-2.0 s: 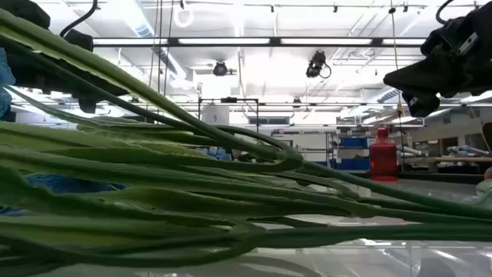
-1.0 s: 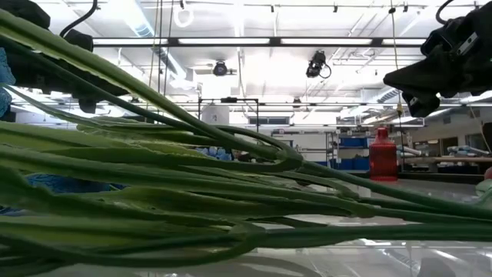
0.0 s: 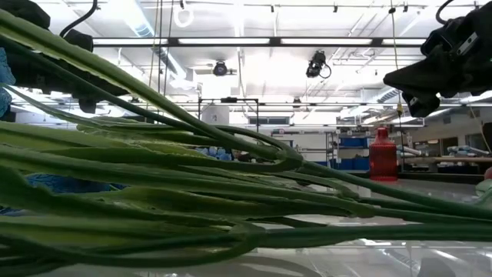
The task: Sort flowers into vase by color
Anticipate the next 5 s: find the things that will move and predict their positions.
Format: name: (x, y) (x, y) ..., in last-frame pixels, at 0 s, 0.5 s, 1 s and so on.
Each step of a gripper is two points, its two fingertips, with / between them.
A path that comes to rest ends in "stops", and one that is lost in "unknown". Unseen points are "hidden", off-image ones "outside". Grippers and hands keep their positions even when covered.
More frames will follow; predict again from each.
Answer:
robot's left gripper: (138, 89)/(138, 89) (138, 89)/(138, 89) (138, 76)/(138, 76) (137, 71)/(137, 71) (144, 79)/(145, 72) (156, 75)/(158, 67) (153, 83)/(156, 76) (153, 88)/(157, 81) (153, 89)/(156, 82) stops
robot's right gripper: (386, 79)/(384, 82) (386, 79)/(384, 82) (382, 66)/(380, 69) (379, 61)/(378, 65) (367, 61)/(367, 66) (311, 50)/(315, 61) (274, 105)/(282, 111) (238, 129)/(247, 137) (230, 145)/(244, 161) (223, 165)/(241, 178) (233, 185)/(241, 188)

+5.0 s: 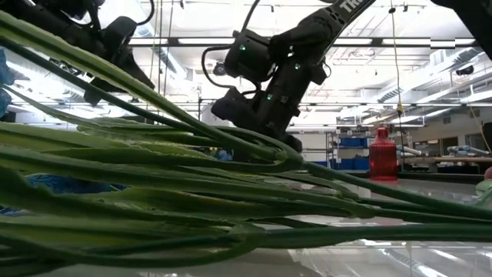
bunch of small blue flowers: (232, 159) (231, 135) (238, 54) (256, 14) (252, 13) (248, 12) (241, 15) (240, 18) (241, 21) (281, 20) (321, 23)
robot's left gripper: (152, 92)/(155, 86) (164, 59)/(166, 51) (175, 41)/(178, 25) (186, 24)/(188, 4) (234, 4)/outside outside (242, 5)/(242, 5) (245, 10)/(245, 9) (242, 28)/(242, 22) (206, 13)/outside (193, 1)/outside
robot's right gripper: (233, 185)/(241, 188) (232, 144)/(233, 144) (238, 53)/(239, 53) outside outside outside outside outside outside (274, 15)/(274, 16) (326, 40)/(327, 40)

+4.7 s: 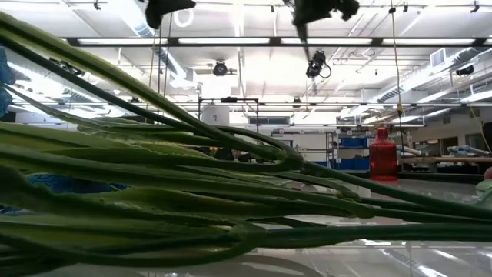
bunch of small blue flowers: (301, 19) (334, 26) (363, 33) (372, 42) (379, 46) (380, 55) (378, 73) (375, 88) (371, 92) stops
robot's right gripper: (295, 25)/(296, 26) (344, 40)/(345, 40) (354, 37)/(355, 37) (366, 52)/(367, 53) (371, 51)/(373, 51) (370, 66)/(371, 66) (367, 88)/(376, 90) (377, 96)/(388, 98) (372, 96)/(383, 98) (395, 105)/(407, 107) (411, 113)/(426, 119)

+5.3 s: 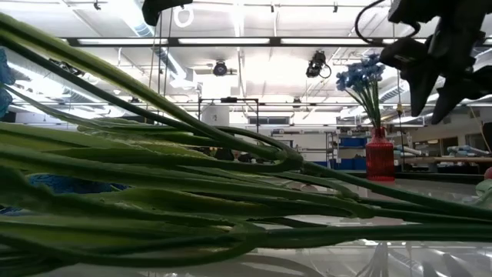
red tulip: (486, 189) (486, 189) (486, 189) (486, 191) (434, 163) (413, 113) (405, 66) (393, 43) (394, 34) (385, 39) (373, 47)
robot's right gripper: (415, 116)/(435, 123) (464, 141)/outside (487, 189)/outside (481, 200)/outside (425, 163)/(427, 164) (382, 102)/(383, 103) (382, 55)/(383, 56) (386, 38)/(386, 39) (386, 23)/(387, 23) (371, 42)/(371, 42) (362, 45)/(362, 45)

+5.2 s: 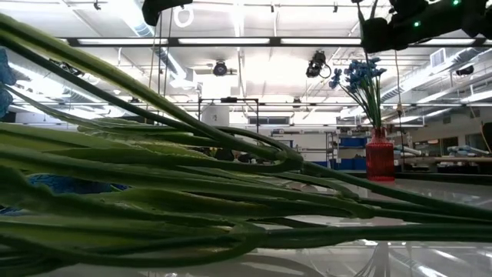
bunch of small blue flowers: (364, 92) (373, 93) (381, 95) stops
red tulip: (368, 50) (367, 57) (365, 64) (370, 70) (377, 75) (377, 85) (382, 92) stops
red glass vase: (380, 157) (387, 157) (394, 157) (394, 157) stops
robot's right gripper: (362, 45)/(362, 45) (360, 43)/(361, 43) (357, 60)/(358, 60) (378, 52)/(379, 52) (380, 67)/(381, 67) (373, 85)/(382, 85) (382, 100)/(392, 102) (385, 105)/(397, 109) (342, 134)/(355, 139) (296, 162)/(309, 170) (288, 172)/(301, 180)

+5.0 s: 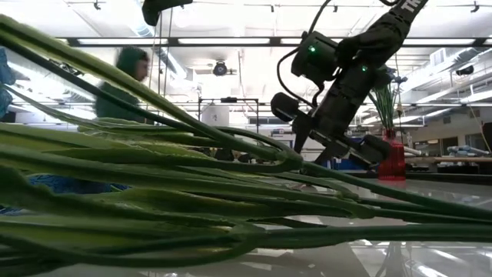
robot's right gripper: (288, 172)/(301, 180) (286, 170)/(299, 178) (254, 137)/(263, 146) (255, 149)/(260, 149) (261, 167)/(263, 166) (266, 170)/(268, 171) (270, 179)/(272, 179) (277, 185)/(277, 185) (254, 127)/(254, 127) (257, 36)/(257, 36) (294, 8)/(294, 8)

